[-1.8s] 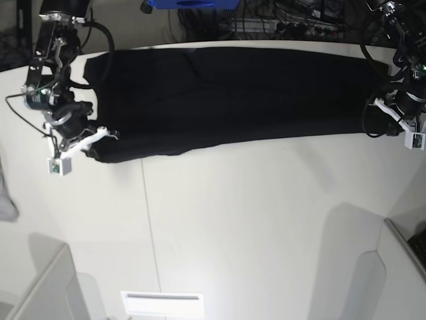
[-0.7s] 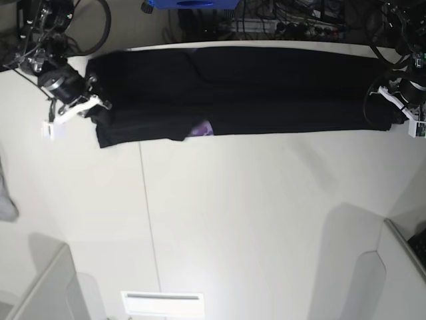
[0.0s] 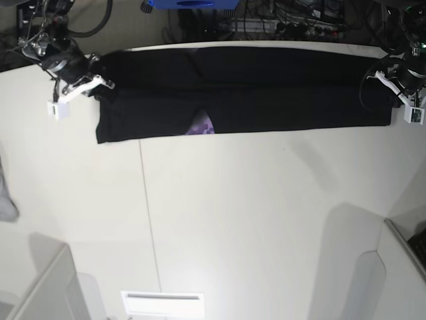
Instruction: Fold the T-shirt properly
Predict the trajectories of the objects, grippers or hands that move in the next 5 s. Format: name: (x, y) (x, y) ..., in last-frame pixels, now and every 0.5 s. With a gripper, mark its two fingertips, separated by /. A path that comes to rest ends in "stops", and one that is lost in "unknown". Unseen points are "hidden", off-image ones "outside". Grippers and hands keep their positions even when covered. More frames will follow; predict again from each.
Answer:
black T-shirt with purple and orange print: (236, 91) (236, 90) (236, 89) (236, 89) (236, 89) (236, 89) (236, 89) (234, 104) (231, 112) (228, 120) (226, 124)
robot's left gripper: (391, 107)/(389, 106) (388, 95)/(387, 95) (387, 91)/(386, 91) (401, 89)/(378, 85) (384, 96)/(383, 96) (378, 94)/(378, 94) (376, 96)/(376, 96) (364, 106)/(363, 106) (357, 121)/(357, 121) (386, 132)/(386, 132) (409, 116)/(392, 118)
robot's right gripper: (107, 105)/(107, 105) (107, 101)/(107, 101) (102, 98)/(102, 98) (107, 100)/(95, 95) (105, 127)/(105, 127) (97, 136)/(97, 136) (107, 126)/(106, 126) (105, 112)/(104, 112) (93, 140)/(93, 140) (92, 158)/(92, 158) (115, 142)/(114, 142)

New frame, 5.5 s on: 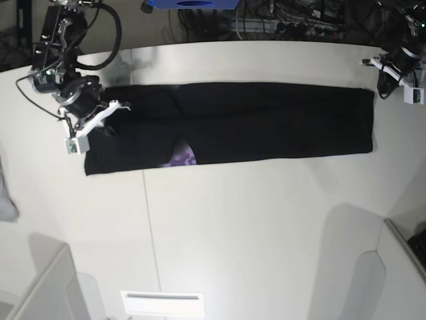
robot's left gripper: (380, 95)/(380, 95) (345, 89)/(345, 89) (350, 97)/(350, 97) (357, 111)/(357, 111) (355, 111)/(355, 111) (372, 129)/(372, 129) (396, 120)/(373, 121) (377, 125)/(350, 127) (365, 123)/(357, 124) (371, 120)/(369, 120) (375, 123)/(372, 123)

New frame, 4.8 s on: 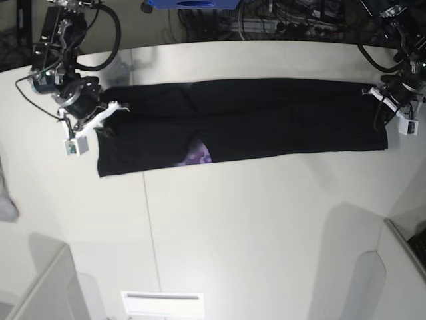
black T-shirt with purple and orange print: (235, 122) (228, 122) (212, 123) (206, 123) (201, 123) (198, 123) stops
robot's left gripper: (376, 121)/(374, 121) (347, 126)/(345, 125) (303, 121)/(301, 120) (267, 127)/(265, 126) (250, 122)/(248, 121) (234, 127)/(232, 126) (231, 129)/(229, 128) (226, 126)/(224, 124) (226, 126)/(224, 124) (235, 133)/(213, 122) (225, 146)/(201, 134)

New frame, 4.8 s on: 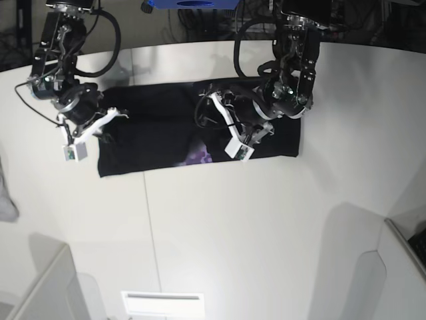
black T-shirt with purple and orange print: (196, 123) (196, 123) (196, 123) (196, 123) (196, 123) (196, 123) (196, 123) (196, 123) (195, 123) (192, 123) (188, 127)
robot's left gripper: (217, 134)/(194, 122) (215, 133)/(215, 133) (225, 124)/(225, 124) (200, 126)/(200, 126) (331, 120)/(330, 120) (353, 95)/(352, 95) (324, 106)/(324, 106) (303, 115)/(303, 115) (295, 120)/(294, 120) (285, 122)/(285, 122) (248, 126)/(248, 126)
robot's right gripper: (113, 146)/(113, 146) (117, 146)/(117, 146) (117, 145)/(117, 145) (117, 142)/(117, 142) (111, 154)/(86, 150) (109, 154)/(88, 146) (108, 147)/(87, 140) (122, 144)/(100, 138) (128, 141)/(111, 138) (116, 142)/(114, 142) (109, 160)/(107, 160)

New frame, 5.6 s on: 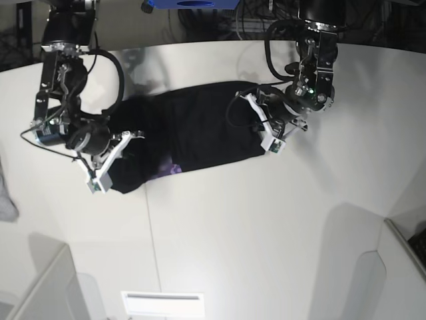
black T-shirt with purple and orange print: (183, 132) (193, 129) (200, 129) (206, 128) (209, 127) (211, 127) (212, 126) stops
robot's left gripper: (246, 129)/(246, 129) (247, 129)/(247, 129) (248, 130)/(248, 130) (248, 129)/(247, 129) (248, 129)/(248, 129) (248, 128)/(248, 128) (248, 124)/(248, 124) (266, 122)/(266, 122) (312, 96)/(312, 96) (359, 87)/(359, 87) (358, 88)/(358, 88)
robot's right gripper: (133, 159)/(130, 159) (158, 148)/(155, 148) (176, 146)/(173, 146) (192, 146)/(189, 146) (204, 146)/(201, 146) (218, 143)/(215, 143) (223, 139)/(220, 138) (220, 138)/(217, 138) (227, 141)/(210, 138) (241, 137)/(223, 137) (264, 128)/(244, 130)

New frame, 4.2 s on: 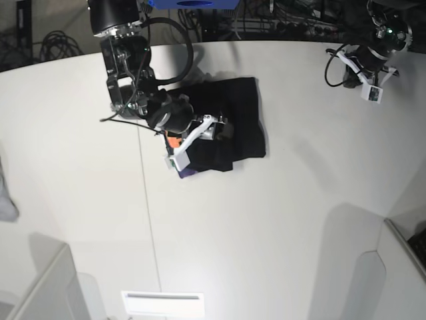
black T-shirt with purple and orange print: (213, 125) (213, 124) (216, 123) (220, 122) (220, 122) (220, 122) (220, 122) (221, 122) (222, 121) (222, 118) (220, 111)
robot's left gripper: (343, 88)/(343, 88) (358, 87)/(358, 87) (358, 88)/(358, 88) (359, 88)/(359, 88) (338, 92)/(338, 92) (311, 121)/(285, 112) (283, 126)/(259, 127) (259, 129)/(238, 133) (252, 126)/(249, 127) (252, 126)/(249, 125) (245, 125)/(241, 123)
robot's right gripper: (228, 141)/(209, 139) (252, 131)/(233, 131) (265, 128)/(245, 131) (295, 116)/(276, 125) (220, 163)/(214, 163) (163, 151)/(163, 151) (160, 141)/(160, 141) (147, 146)/(147, 146) (142, 144)/(142, 144) (134, 142)/(134, 142) (114, 131)/(114, 131)

